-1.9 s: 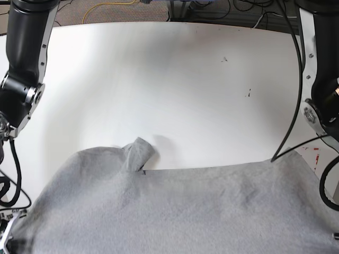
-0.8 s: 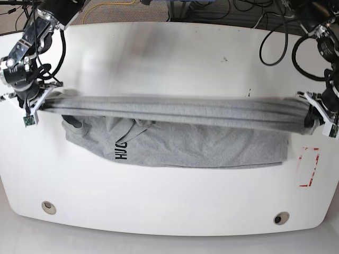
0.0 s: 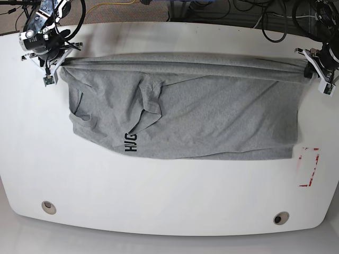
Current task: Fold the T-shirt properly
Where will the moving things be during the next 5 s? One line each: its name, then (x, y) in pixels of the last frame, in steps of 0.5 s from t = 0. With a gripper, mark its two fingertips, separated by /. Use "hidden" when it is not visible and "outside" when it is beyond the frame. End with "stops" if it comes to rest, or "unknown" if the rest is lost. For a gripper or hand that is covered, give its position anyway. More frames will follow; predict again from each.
grey T-shirt with black lettering: (184, 105) (195, 97) (198, 92) stops
robot's left gripper: (308, 79)/(307, 79) (314, 72)/(314, 72) (320, 72)/(308, 67) (321, 73)/(305, 67) (325, 95)/(309, 90) (336, 115)/(319, 113) outside/(328, 124) outside/(327, 129) outside/(326, 133) (325, 135)/(311, 136) (316, 129)/(303, 131)
robot's right gripper: (60, 62)/(59, 62) (60, 56)/(59, 56) (61, 50)/(58, 50) (71, 63)/(45, 66) (68, 101)/(44, 102) (81, 117)/(59, 116) (93, 120)/(73, 118) (109, 121)/(89, 121) (105, 121)/(100, 120) stops

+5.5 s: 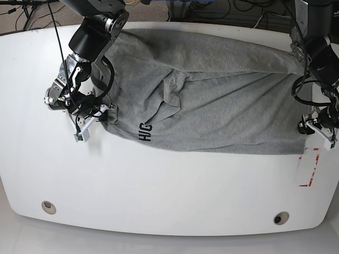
grey T-shirt with black lettering: (199, 92) (198, 92) (197, 92) (195, 100) (192, 125) (190, 191) (182, 224) (177, 213) (181, 162) (182, 135) (183, 127)
robot's left gripper: (313, 130)/(301, 133) (305, 133)/(292, 136) (292, 142)/(291, 142) (297, 160)/(296, 160) (312, 185)/(310, 185) outside outside (331, 238)/(329, 238) (314, 166)/(313, 166) (311, 130)/(310, 129) (309, 113)/(308, 113)
robot's right gripper: (104, 119)/(102, 119) (101, 119)/(99, 119) (97, 119)/(96, 119) (80, 130)/(79, 130) (65, 155)/(64, 155) (35, 226)/(34, 226) outside (27, 216)/(26, 217) (48, 142)/(47, 143) (63, 100)/(62, 100) (71, 79)/(70, 79)

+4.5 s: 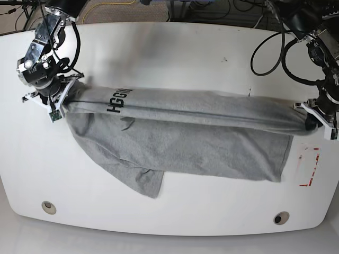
grey T-shirt with black lettering: (182, 135) (183, 127) (183, 119) (182, 112) (182, 110) (182, 110) (182, 110) (182, 110) (182, 110) (182, 110) (179, 108)
robot's left gripper: (311, 130)/(310, 129) (309, 113)/(308, 113) (311, 104)/(307, 104) (324, 99)/(309, 96) (326, 117)/(310, 113) (318, 123)/(301, 120) (309, 122)/(293, 118) (295, 103)/(281, 101) (295, 96)/(281, 94) (296, 95)/(282, 94) (302, 83)/(288, 80)
robot's right gripper: (63, 100)/(62, 100) (71, 79)/(70, 79) (73, 66)/(72, 66) (81, 49)/(62, 57) (83, 58)/(62, 66) (74, 73)/(53, 79) (81, 74)/(60, 77) (79, 62)/(70, 63) (81, 55)/(74, 56) (90, 51)/(83, 53) (74, 53)/(67, 57)

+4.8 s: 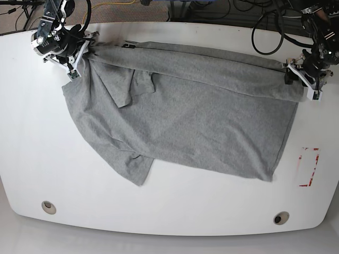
grey T-shirt with black lettering: (182, 110) (175, 106) (169, 103) (169, 103) (169, 103) (169, 103) (169, 103) (169, 105) stops
robot's left gripper: (303, 86)/(288, 84) (302, 78)/(288, 75) (305, 88)/(289, 84) (308, 97)/(292, 93) (308, 99)/(292, 95) (308, 99)/(292, 95) (308, 99)/(292, 95) (308, 99)/(292, 95) (308, 99)/(292, 95) (307, 99)/(291, 94) (280, 94)/(264, 90)
robot's right gripper: (84, 53)/(77, 56) (66, 58)/(59, 62) (82, 66)/(65, 76) (106, 90)/(87, 98) (112, 95)/(94, 102) (107, 93)/(101, 95) (101, 101)/(100, 101) (98, 115)/(97, 115) (100, 120)/(99, 121) (107, 112)/(78, 124) (77, 77)/(57, 81)

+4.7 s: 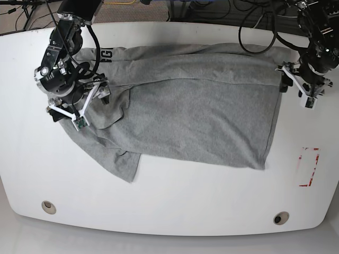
grey T-shirt with black lettering: (169, 106) (169, 106) (169, 106) (169, 106) (170, 105) (175, 99) (176, 94) (176, 93) (173, 94) stops
robot's left gripper: (294, 98)/(278, 94) (272, 88)/(257, 83) (276, 85)/(260, 80) (280, 81)/(265, 77) (282, 80)/(267, 75) (294, 70)/(279, 66) (296, 67)/(281, 62) (300, 71)/(285, 65) (300, 74)/(285, 68) (299, 80)/(283, 74) (300, 81)/(284, 75)
robot's right gripper: (103, 100)/(76, 112) (72, 68)/(54, 70) (60, 54)/(42, 55) (63, 54)/(48, 55) (58, 57)/(54, 57) (62, 46)/(58, 48) (65, 38)/(45, 46) (57, 53)/(33, 62) (55, 62)/(30, 70) (67, 73)/(51, 76) (66, 59)/(62, 60)

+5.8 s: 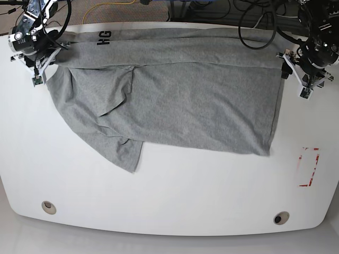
grey T-shirt with black lettering: (169, 92) (169, 92) (169, 92) (169, 92) (169, 92) (168, 92) (168, 92) (168, 92) (169, 95) (169, 100) (168, 105)
robot's left gripper: (300, 87)/(284, 80) (307, 121)/(290, 116) (308, 146)/(292, 146) (305, 151)/(290, 150) (302, 147)/(287, 146) (288, 153)/(273, 153) (278, 151)/(265, 152) (256, 152)/(254, 152) (257, 154)/(256, 154) (271, 166)/(270, 166) (283, 155)/(282, 155)
robot's right gripper: (51, 65)/(43, 67) (61, 97)/(39, 100) (69, 132)/(48, 133) (86, 135)/(67, 135) (92, 136)/(84, 137) (90, 136)/(89, 136) (90, 136)/(89, 136) (89, 138)/(88, 138) (92, 148)/(91, 148) (80, 156)/(79, 156) (69, 145)/(68, 146)

